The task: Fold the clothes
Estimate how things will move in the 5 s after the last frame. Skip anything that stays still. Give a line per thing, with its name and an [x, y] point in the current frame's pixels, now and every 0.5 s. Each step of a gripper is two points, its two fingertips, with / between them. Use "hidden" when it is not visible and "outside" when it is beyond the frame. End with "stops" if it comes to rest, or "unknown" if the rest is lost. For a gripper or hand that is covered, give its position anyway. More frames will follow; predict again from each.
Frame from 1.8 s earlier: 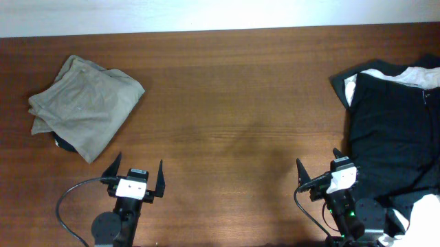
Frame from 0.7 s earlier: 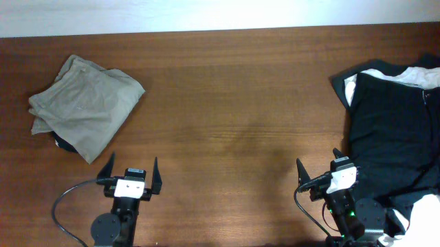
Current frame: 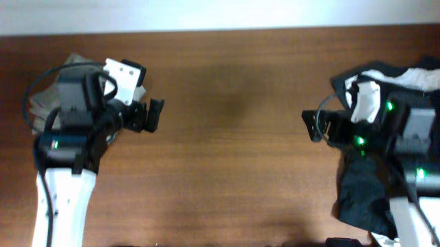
black shorts: [392, 148] [385, 145] [378, 143] [379, 140] [383, 138] [385, 136] [384, 137] [366, 137] [321, 132] [288, 129] [239, 120]
robot's left gripper: [123, 88]/[161, 101] [159, 103]/[190, 114] [155, 105]/[186, 115] [152, 108]/[184, 118] [152, 107]/[184, 118] [151, 102]/[184, 111] [139, 99]/[174, 109] [137, 99]/[173, 106] [71, 81]/[114, 76] [199, 110]/[214, 113] [112, 96]/[112, 96]
robot's right gripper: [304, 110]/[336, 110] [337, 108]/[367, 122] [364, 96]/[364, 96] [399, 89]/[430, 109] [415, 130]/[417, 131] outside [355, 95]/[382, 105] [384, 85]/[384, 85] [218, 103]/[237, 90] [325, 71]/[353, 73] [312, 90]/[337, 92]

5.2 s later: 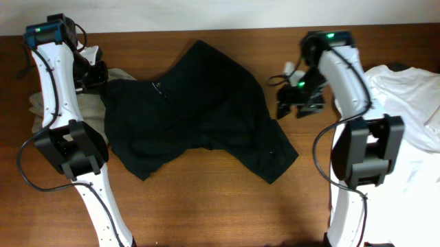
black shorts: [198, 111] [231, 98] [234, 98] [197, 80] [197, 80] [210, 88] [217, 93] [217, 93] [239, 96] [253, 103] [253, 103]
robot's left gripper: [106, 92]/[107, 92] [106, 93]/[114, 91] [206, 79]/[206, 79] [144, 55]/[153, 55] [115, 108]/[133, 109] [137, 132]/[155, 133] [171, 171]/[185, 174] [171, 159]/[171, 159] [174, 159]/[187, 160] [225, 165]/[238, 164] [198, 156]/[204, 152]
robot's right gripper: [274, 118]/[293, 117] [346, 59]/[375, 67] [291, 65]/[319, 67] [248, 124]/[269, 125] [190, 161]/[210, 156] [232, 116]/[254, 100] [265, 137]/[295, 144] [239, 152]/[245, 152] [306, 96]/[331, 89] [306, 106]/[339, 110] [305, 107]/[339, 110]

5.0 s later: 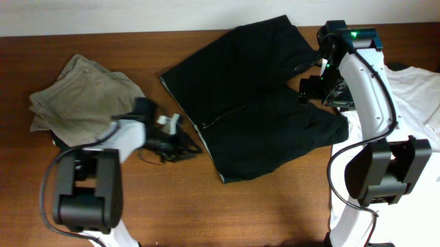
black shorts: [253, 103] [249, 102] [220, 113] [214, 119] [235, 117] [220, 126] [218, 129] [222, 129] [224, 130] [225, 130] [229, 127]
robot's left gripper: [198, 156]/[204, 152] [228, 174]/[228, 174] [154, 168]/[154, 168] [135, 159]/[135, 159] [162, 152]/[167, 152] [179, 175]/[179, 175] [158, 174]/[158, 174] [156, 174]/[158, 174] [143, 159]/[146, 158] [136, 134]/[145, 133] [146, 194]/[159, 189]
robot's right gripper: [305, 107]/[339, 110] [305, 108]/[339, 111] [306, 105]/[341, 109] [250, 157]/[250, 157] [303, 97]/[332, 101] [298, 110]/[325, 115] [296, 119]/[296, 119] [292, 183]/[306, 187] [311, 180]/[330, 189] [282, 202]/[282, 202] [308, 180]/[309, 180]

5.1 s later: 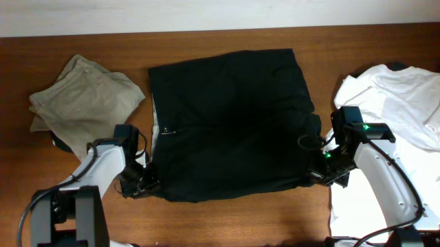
black shorts: [230, 126] [230, 125] [230, 124] [232, 127] [235, 133] [239, 138] [244, 142] [244, 141] [245, 140] [249, 138] [253, 143]
robot's left gripper: [151, 195]/[160, 191] [153, 211]/[153, 211] [148, 150]/[148, 150] [119, 139]/[136, 133] [156, 164]/[157, 164] [139, 183]/[139, 183] [167, 152]/[170, 152] [177, 120]/[178, 120] [175, 124]/[175, 124] [174, 127]/[175, 127] [174, 168]/[180, 167]
robot's right gripper: [308, 180]/[308, 180] [347, 139]/[348, 140] [308, 87]/[308, 87] [327, 104]/[350, 113] [297, 127]/[304, 130] [323, 153]/[338, 159] [301, 119]/[302, 119] [313, 105]/[313, 105] [302, 94]/[303, 94] [324, 173]/[324, 173] [317, 168]/[325, 173]

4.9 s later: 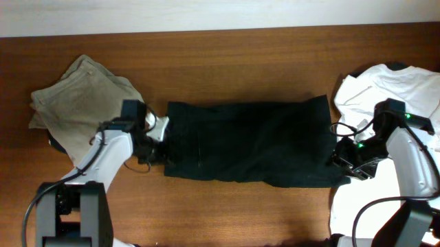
black shorts: [253, 143] [253, 143] [255, 146] [255, 147] [254, 146] [252, 145] [249, 146] [242, 148] [235, 145] stops
robot's left gripper: [171, 159]/[182, 158] [177, 167]/[177, 167] [213, 122]/[216, 124] [183, 108]/[186, 108] [202, 160]/[206, 162] [187, 157]/[194, 159] [195, 153]/[199, 155] [206, 120]/[212, 123] [178, 123]/[183, 124] [174, 165]/[179, 165] [166, 164]/[171, 164]
robot's right gripper: [326, 164]/[339, 172] [323, 197]/[324, 197] [305, 176]/[305, 176] [328, 171]/[330, 172] [270, 116]/[270, 116] [299, 115]/[299, 115] [298, 197]/[298, 197] [272, 158]/[275, 158] [293, 187]/[295, 187] [286, 130]/[286, 130] [317, 130]/[317, 130]

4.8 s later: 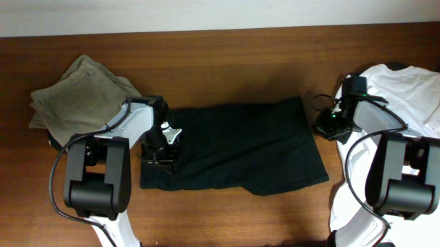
black shorts: [234, 148] [239, 147] [245, 147] [244, 148] [221, 157] [212, 164] [216, 166] [212, 165] [229, 159] [242, 161] [246, 164]
robot's left gripper: [173, 173]/[176, 173] [140, 135]/[160, 133] [149, 159]/[168, 152] [174, 165]/[175, 165] [147, 119]/[147, 119] [220, 150]/[221, 151] [219, 159]/[230, 162] [184, 134]/[203, 137] [196, 166]/[213, 168] [196, 166]/[213, 169] [209, 122]/[221, 125]
robot's right gripper: [319, 134]/[319, 134] [281, 148]/[282, 148] [304, 149]/[304, 149] [307, 155]/[307, 155] [321, 145]/[321, 145] [321, 145]/[321, 145] [313, 143]/[316, 144] [232, 148]/[233, 148] [279, 131]/[282, 132] [260, 187]/[262, 187] [287, 161]/[288, 161]

